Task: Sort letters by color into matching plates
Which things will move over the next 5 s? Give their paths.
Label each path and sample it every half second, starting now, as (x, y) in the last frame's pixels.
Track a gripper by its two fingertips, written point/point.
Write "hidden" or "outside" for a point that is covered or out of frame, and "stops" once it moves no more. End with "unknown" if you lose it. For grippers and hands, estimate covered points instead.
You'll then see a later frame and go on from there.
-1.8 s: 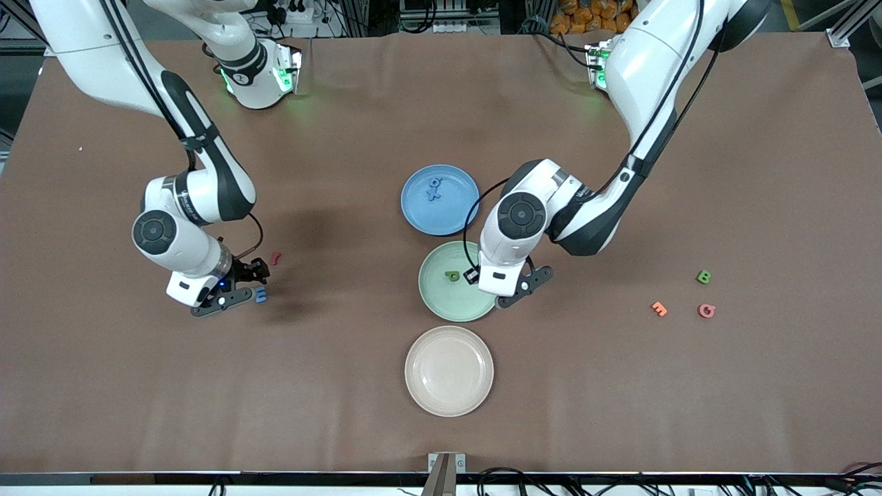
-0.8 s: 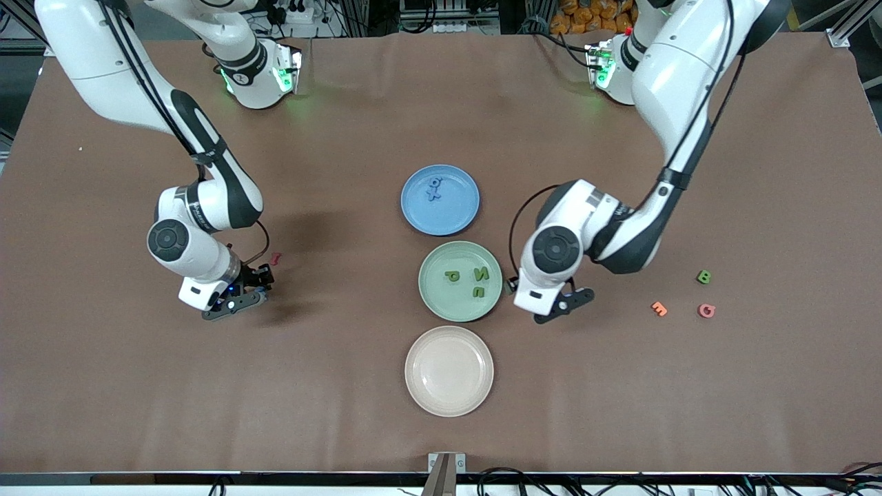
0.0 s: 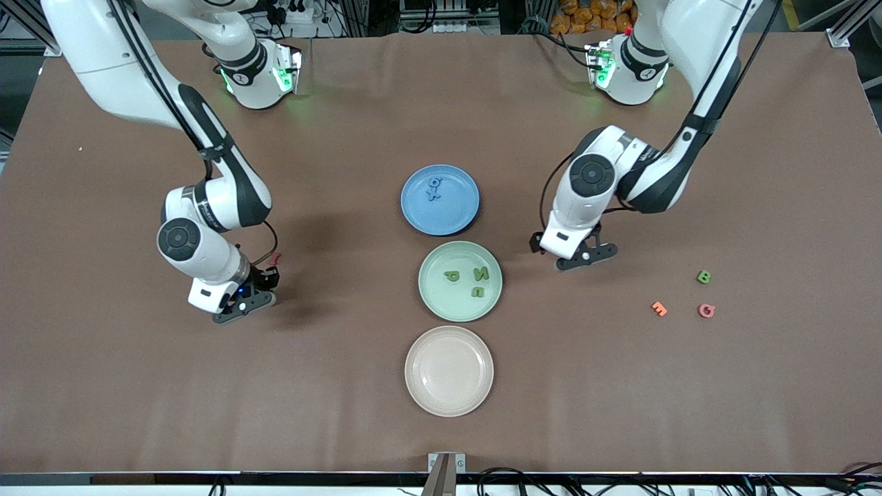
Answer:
robot's left gripper: (544, 251)/(579, 241) (591, 255)/(629, 251) (639, 258)/(678, 259) (664, 252)/(703, 260) (692, 251)/(728, 269) (692, 261)/(726, 280) (693, 266)/(726, 286) (689, 264)/(721, 285) (689, 264)/(720, 284) (688, 265)/(720, 286) (695, 272)/(712, 281)
robot's right gripper: (260, 296)/(269, 292) (296, 262)/(306, 257) (381, 211)/(390, 207) (422, 175)/(431, 172) (414, 178)/(442, 171) (343, 212)/(381, 201) (240, 257)/(279, 245) (197, 289)/(235, 279) (183, 306)/(219, 298) (187, 312)/(218, 305) (188, 315)/(217, 308)

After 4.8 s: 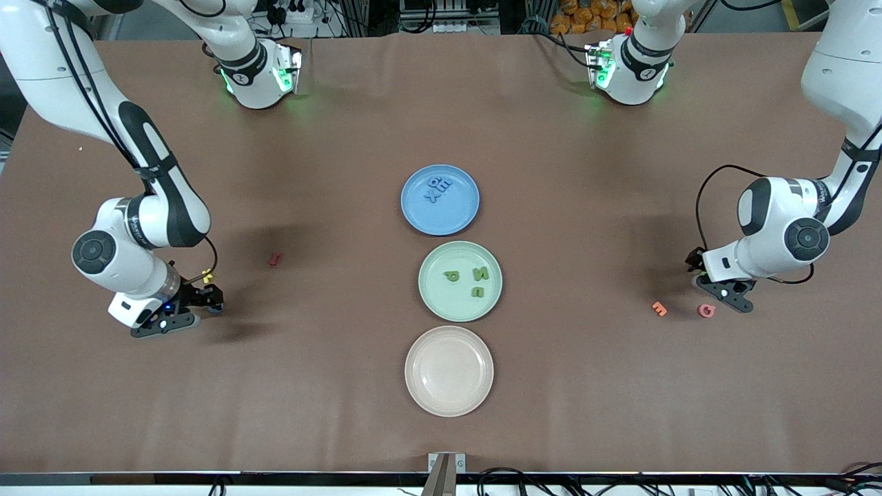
green letter B: hidden hidden (690, 281) (664, 286) (625, 289) (572, 291) (527, 291) (487, 285) (469, 284) stops
robot's left gripper: (691, 269)/(716, 283) (697, 273)/(709, 279) (685, 277)/(696, 280) (663, 284)/(674, 287) (628, 290)/(639, 291) (564, 290)/(575, 288) (519, 295)/(529, 290) (483, 281)/(493, 277) (463, 270)/(491, 261) (493, 292)/(528, 279) (530, 277)/(566, 263)
robot's right gripper: (189, 314)/(218, 307) (192, 315)/(220, 308) (196, 313)/(223, 306) (200, 310)/(226, 303) (208, 309)/(221, 305) (211, 308)/(224, 304) (255, 283)/(269, 279) (343, 241)/(357, 237) (411, 198)/(425, 196) (423, 184)/(437, 183) (406, 191)/(442, 188)

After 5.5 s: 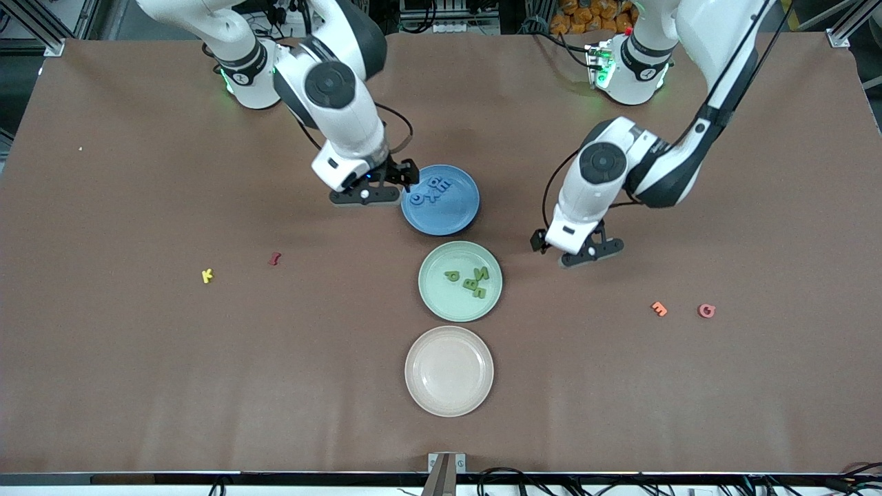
robot's left gripper: (543, 251)/(578, 240) (557, 230)/(594, 223) (593, 230)/(633, 230) (618, 227)/(661, 229) (653, 231)/(701, 230) (712, 242)/(765, 236) (773, 230)/(828, 222) (777, 221)/(835, 213) (754, 191)/(813, 188) (760, 179)/(822, 179) (755, 179)/(814, 180)
robot's right gripper: (368, 190)/(408, 188) (318, 182)/(364, 173) (278, 192)/(326, 186) (201, 170)/(253, 169) (118, 162)/(171, 165) (114, 170)/(169, 169) (110, 178)/(166, 176) (62, 189)/(119, 187) (68, 190)/(124, 188) stops

